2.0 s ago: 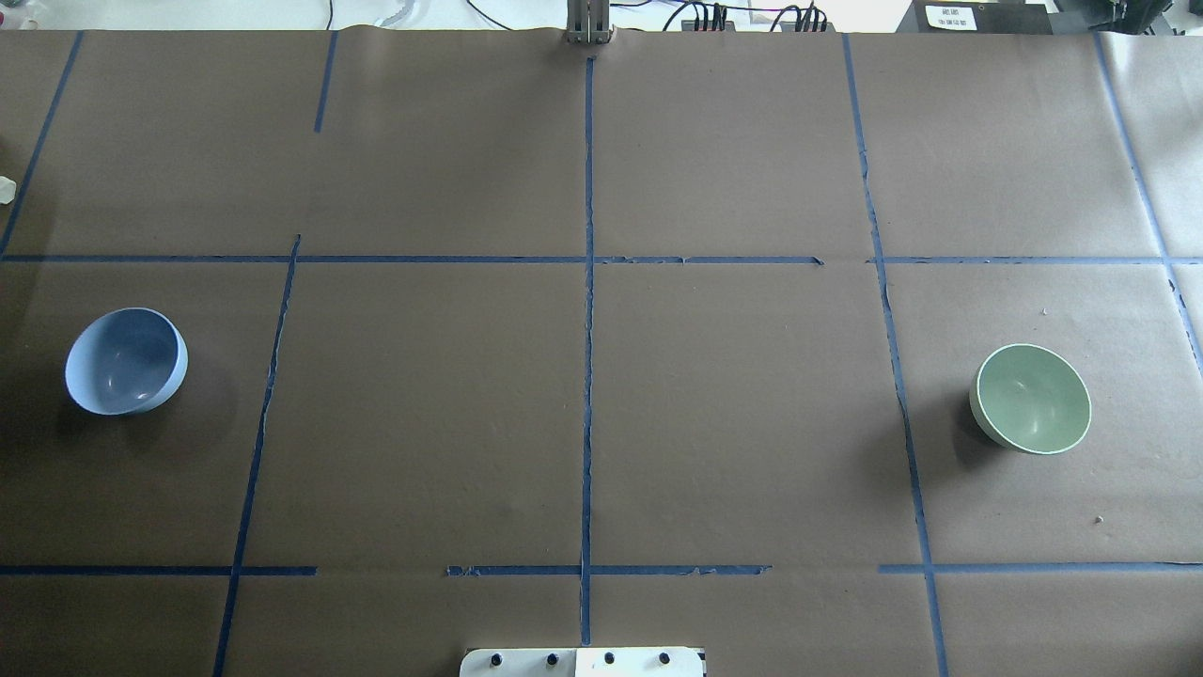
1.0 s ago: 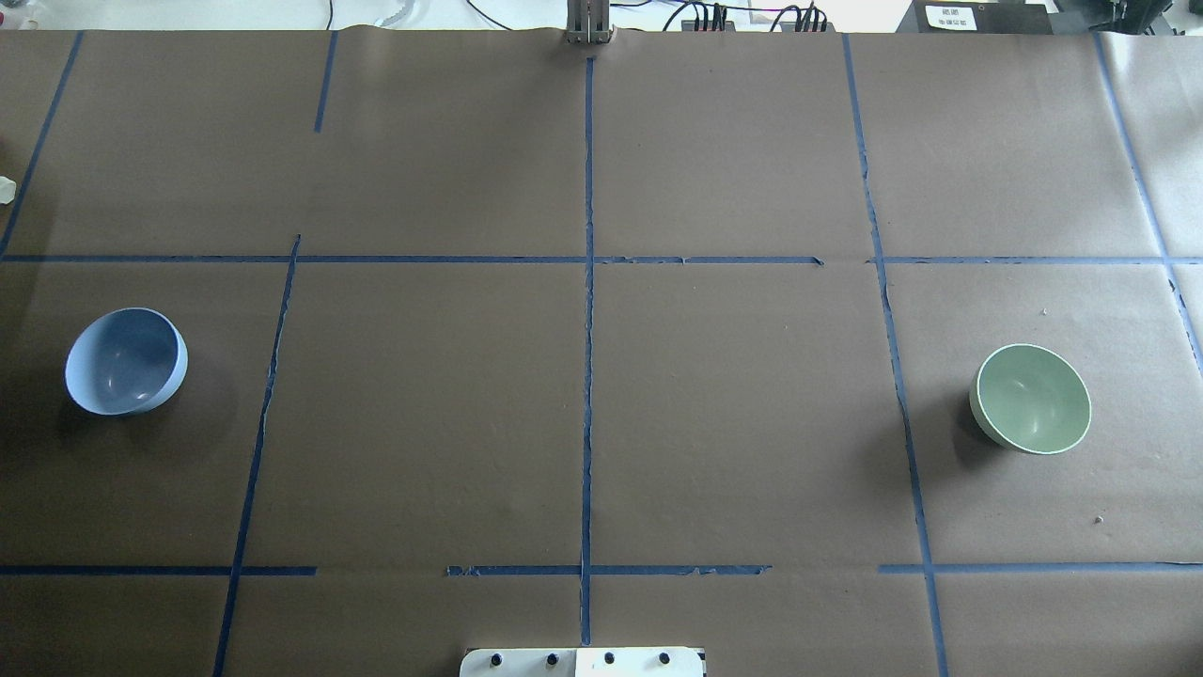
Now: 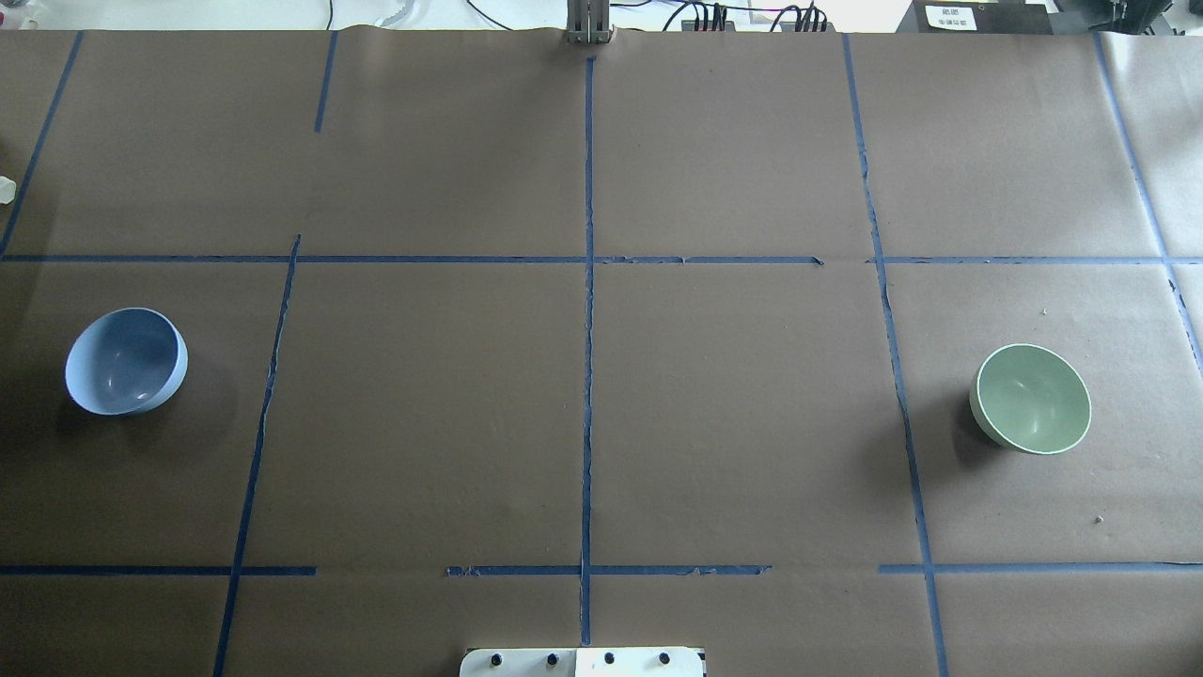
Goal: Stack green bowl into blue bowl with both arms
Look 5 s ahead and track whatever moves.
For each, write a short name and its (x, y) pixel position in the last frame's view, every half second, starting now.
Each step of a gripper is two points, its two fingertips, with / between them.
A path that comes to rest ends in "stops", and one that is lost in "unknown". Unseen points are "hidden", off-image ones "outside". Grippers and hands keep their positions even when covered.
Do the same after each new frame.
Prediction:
blue bowl: (126, 361) (126, 361) (126, 361) (153, 354) (221, 335) (300, 315) (471, 302) (585, 347) (585, 363) stops
robot's left gripper: outside outside outside outside/(36, 364) (59, 360)/(110, 360) (243, 321)/(246, 320) (453, 315)/(455, 314) (531, 356)/(534, 355) (526, 360)/(533, 358) (464, 357)/(509, 338) (433, 365)/(496, 338)
robot's right gripper: outside outside outside outside outside outside outside outside outside outside (1091, 323)/(1151, 320)

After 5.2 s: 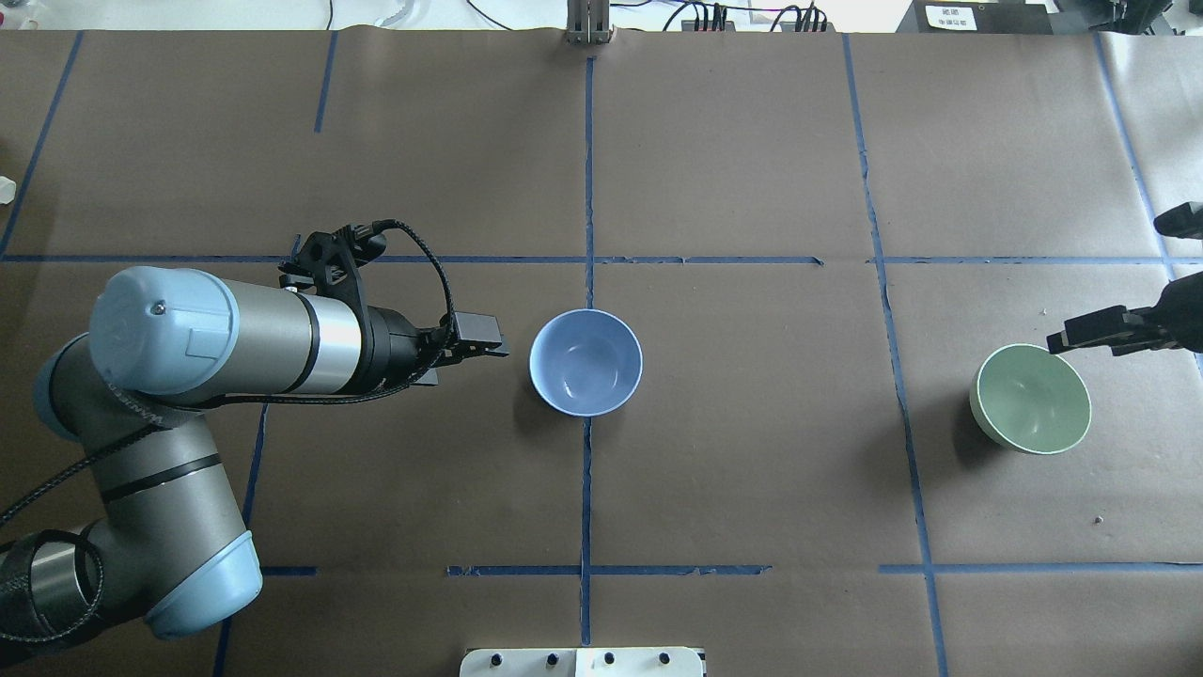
green bowl: (1030, 399) (1030, 399) (1018, 400) (930, 358) (780, 307) (612, 303) (586, 321) (583, 336) (580, 350) stops
robot's left gripper: (433, 365)/(497, 338) (435, 364)/(499, 337) (436, 364)/(499, 338) (435, 365)/(498, 338) (424, 359)/(487, 331) (373, 359)/(436, 330) (365, 358)/(427, 328) (364, 357)/(426, 327) (354, 349)/(416, 318) (200, 315)/(265, 292) outside
robot's right gripper: (1047, 344)/(1107, 345) (1019, 379)/(1079, 379) (1023, 384)/(1064, 387) (967, 363)/(970, 364) (763, 314)/(765, 316) (636, 337)/(638, 338) (626, 353)/(629, 355) (603, 348)/(643, 370) (720, 301)/(777, 339) (982, 289)/(1041, 309) (1198, 300)/outside

